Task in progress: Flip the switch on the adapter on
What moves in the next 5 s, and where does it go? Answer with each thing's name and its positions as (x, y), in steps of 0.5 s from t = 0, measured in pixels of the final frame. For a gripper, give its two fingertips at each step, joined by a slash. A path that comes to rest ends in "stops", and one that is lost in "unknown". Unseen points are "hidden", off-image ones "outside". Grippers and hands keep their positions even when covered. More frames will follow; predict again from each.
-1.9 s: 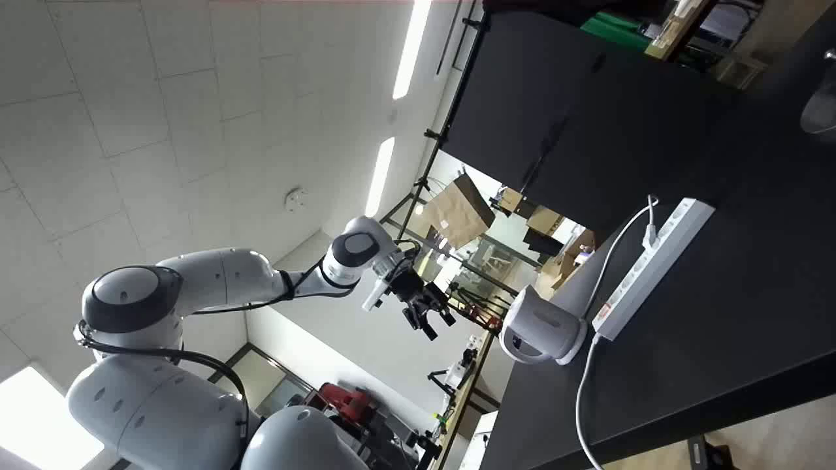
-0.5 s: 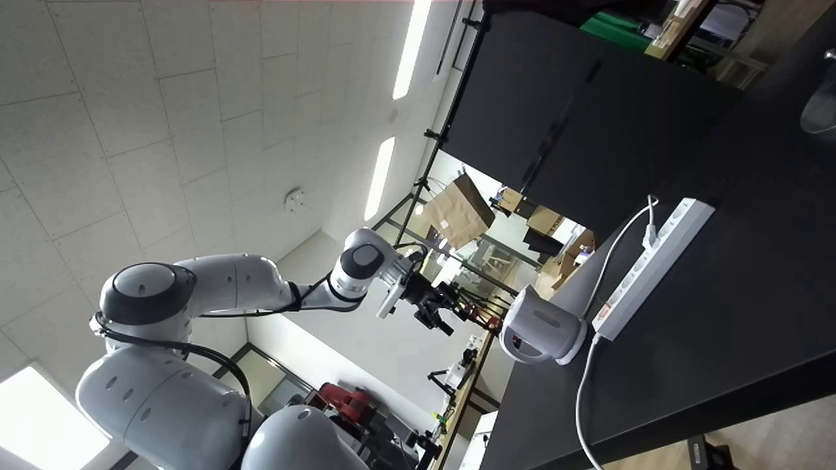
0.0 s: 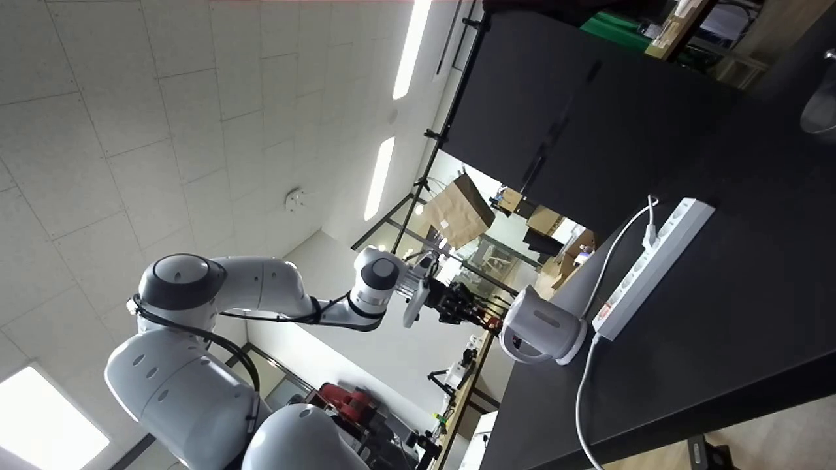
gripper: (485, 315)/(480, 322) (499, 313)/(499, 314) (510, 310)/(510, 310) (511, 310)/(510, 310) (519, 307)/(518, 307) (544, 276)/(544, 276) (552, 266)/(552, 266) (552, 266)/(552, 266) (554, 269)/(554, 269) (567, 279)/(566, 279) (579, 296)/(579, 296)

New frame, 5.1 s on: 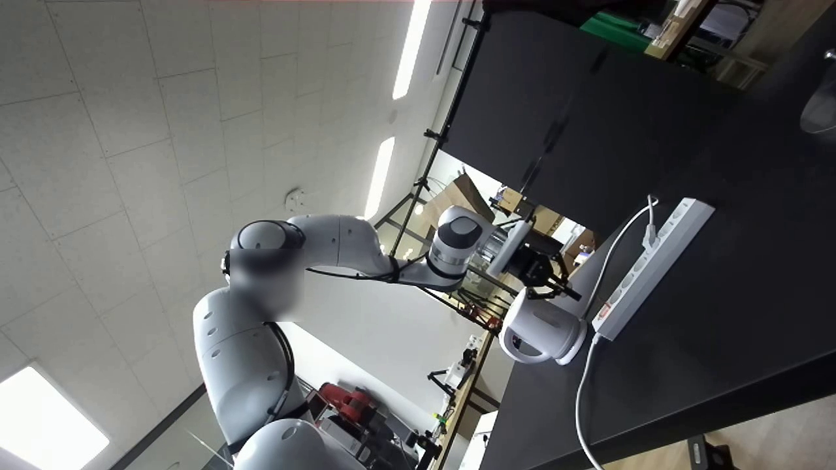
gripper: (581, 297)/(581, 298) (582, 299)/(582, 299) (594, 308)/(594, 308) (606, 309)/(606, 310) (606, 309)/(605, 309) (607, 310)/(607, 310) (608, 307)/(608, 307) (609, 305)/(609, 306) (603, 298)/(603, 298) (579, 290)/(578, 292) (581, 286)/(571, 306)

